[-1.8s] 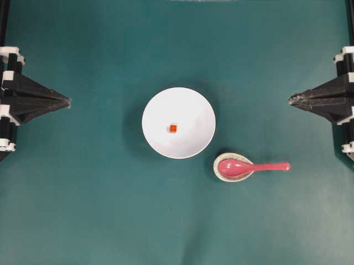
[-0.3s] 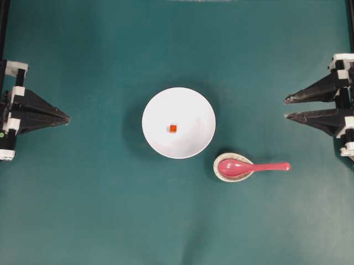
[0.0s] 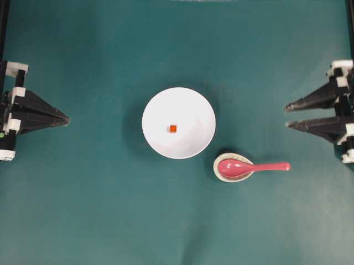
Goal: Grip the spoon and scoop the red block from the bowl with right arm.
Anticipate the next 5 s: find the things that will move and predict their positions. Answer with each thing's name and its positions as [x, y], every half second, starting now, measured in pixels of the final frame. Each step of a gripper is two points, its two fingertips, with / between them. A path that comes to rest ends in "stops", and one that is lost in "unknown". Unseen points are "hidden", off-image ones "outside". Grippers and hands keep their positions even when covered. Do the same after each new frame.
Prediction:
robot's right gripper: [294, 133]/[289, 99] [291, 150]/[284, 119] [284, 162]/[278, 134] [283, 166]/[278, 139] [281, 172]/[278, 146] [277, 178]/[274, 152] [276, 177]/[274, 151] [278, 177]/[275, 151] [278, 179]/[275, 153] [278, 178]/[275, 153] [277, 175]/[275, 155]

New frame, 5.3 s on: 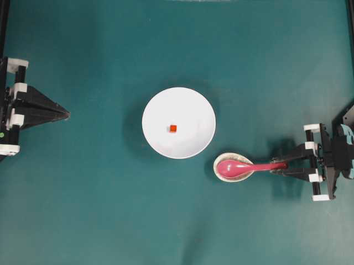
pinkish-red spoon: [249, 168] [248, 168] [243, 155] [239, 134] [232, 116] [217, 115] [204, 121] [200, 123] [199, 125] [194, 125] [182, 125]
small red block: [173, 129] [173, 129] [173, 129] [173, 129] [173, 129] [173, 129] [173, 129] [173, 129] [173, 129] [173, 129] [164, 125]
robot's left gripper: [75, 112]/[74, 117] [75, 113]/[74, 118] [74, 114]/[74, 118] [74, 113]/[74, 118] [72, 109]/[71, 114] [69, 109]/[69, 114] stops
robot's right gripper: [277, 175]/[275, 155] [279, 175]/[276, 154] [275, 166]/[272, 144] [271, 140]/[270, 118] [266, 121]/[265, 98] [250, 114]/[250, 92] [230, 120]/[230, 100] [222, 121]/[223, 100] [219, 122]/[219, 102] [212, 122]/[212, 103] [201, 122]/[201, 103]

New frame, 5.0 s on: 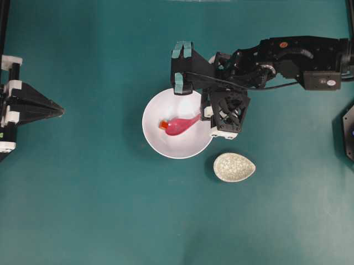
pinkish-red spoon: [182, 125] [180, 123] [178, 121] [176, 120] [179, 118] [183, 116] [186, 112] [187, 110] [186, 107] stops
small red block: [164, 125] [162, 123] [161, 122] [160, 120] [161, 118] [163, 116] [165, 112] [164, 108] [162, 106] [162, 104] [161, 103]
robot's right gripper: [201, 122]/[201, 103] [195, 119]/[196, 99] [193, 118]/[193, 98] [198, 121]/[198, 101] [202, 120]/[203, 100] [207, 120]/[208, 100] [213, 118]/[214, 97] [215, 117]/[216, 95] [214, 112]/[215, 89] stops

